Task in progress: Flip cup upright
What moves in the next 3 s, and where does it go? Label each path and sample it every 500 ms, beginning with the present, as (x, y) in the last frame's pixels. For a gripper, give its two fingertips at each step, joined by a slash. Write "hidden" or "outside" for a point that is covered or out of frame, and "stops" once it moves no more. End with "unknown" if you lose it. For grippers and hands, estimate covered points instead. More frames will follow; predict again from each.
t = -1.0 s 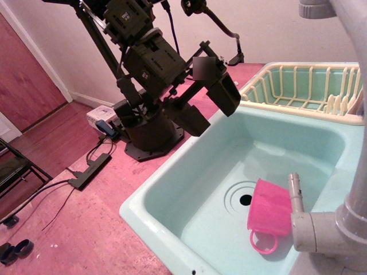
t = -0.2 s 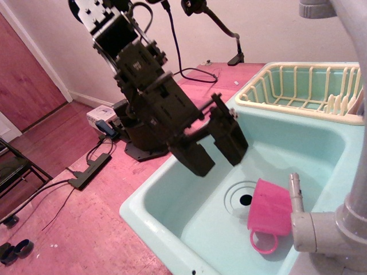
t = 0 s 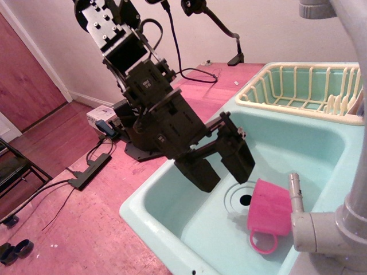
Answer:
pink plastic cup: (269, 213) (270, 214) (270, 217) (252, 234) (218, 228) (211, 226) (216, 207)
black robot gripper: (214, 187)/(247, 178) (226, 192)/(259, 184) (248, 201)/(281, 193) (257, 209)/(268, 205) (241, 206)/(248, 203) (214, 199)/(219, 196) (225, 160)/(231, 158)

